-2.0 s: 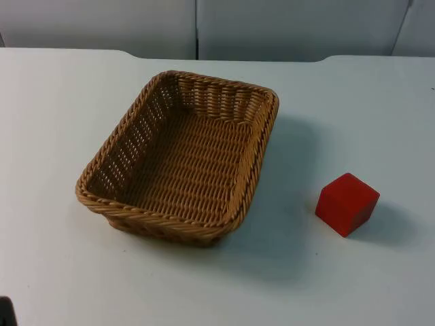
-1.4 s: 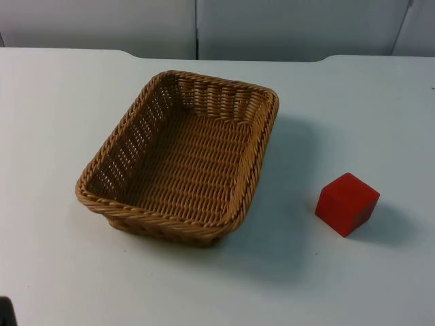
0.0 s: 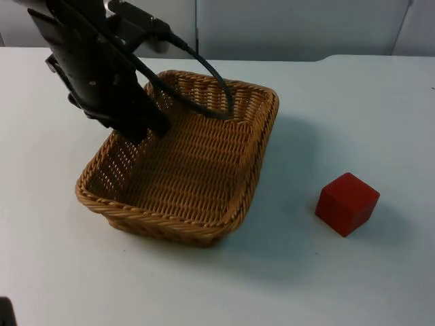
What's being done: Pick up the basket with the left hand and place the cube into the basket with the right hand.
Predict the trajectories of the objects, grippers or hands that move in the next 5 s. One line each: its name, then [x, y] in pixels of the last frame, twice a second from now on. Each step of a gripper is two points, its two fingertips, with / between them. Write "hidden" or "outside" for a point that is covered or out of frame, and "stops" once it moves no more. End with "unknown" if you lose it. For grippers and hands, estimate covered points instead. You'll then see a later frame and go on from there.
brown wicker basket: [179, 158] [185, 160] [176, 133] [156, 91] [153, 91] [154, 92] [154, 92] [154, 90] [156, 85] [158, 81] [157, 78]
robot's left gripper: [117, 126]/[141, 141] [123, 152]/[140, 163] [119, 117]/[127, 117] [108, 76]/[115, 75] [102, 77]/[109, 75] [102, 78]/[110, 76] [102, 78]/[109, 76] [102, 77]/[110, 76] [107, 72]/[114, 69] stops
robot's right gripper: outside outside outside outside outside outside outside outside outside outside [306, 128]/[339, 115]

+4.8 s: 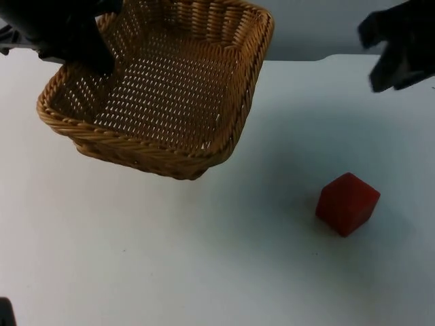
brown wicker basket: [158, 81] [156, 75] [155, 71] [154, 68] [153, 65] [152, 61] [151, 57] [150, 53] stops
red cube: [347, 204] [347, 204] [347, 204] hidden hidden hidden hidden [169, 0] [171, 7] [173, 19] [176, 55]
robot's left gripper: [106, 70]/[114, 68] [104, 64]/[112, 62] [103, 61]/[110, 59] [100, 52]/[107, 51] [100, 52]/[107, 51] [100, 52]/[107, 50] [99, 50]/[107, 48] [97, 44]/[104, 43] stops
robot's right gripper: [383, 83]/[400, 82] [308, 152]/[347, 131] [334, 196]/[385, 174] [325, 223]/[365, 209] [336, 178]/[367, 165] outside outside [174, 7]/[203, 6] [163, 23]/[190, 20] [169, 24]/[196, 19] [181, 9]/[216, 6]

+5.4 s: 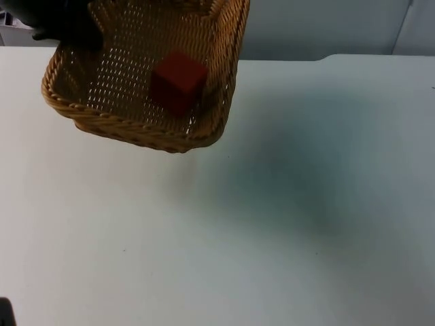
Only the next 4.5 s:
brown wicker basket: [148, 55] [148, 55] [151, 70] [162, 103] [175, 141] [172, 154] [170, 157] stops
red cube: [178, 84] [179, 89] [183, 101] [194, 131] [206, 164] [201, 180] [197, 184] stops
robot's left gripper: [95, 44]/[103, 42] [95, 44]/[103, 42] [97, 47]/[105, 45] [113, 96]/[120, 94] [133, 134]/[139, 131] [113, 157]/[133, 151] [106, 114]/[142, 105] outside outside outside

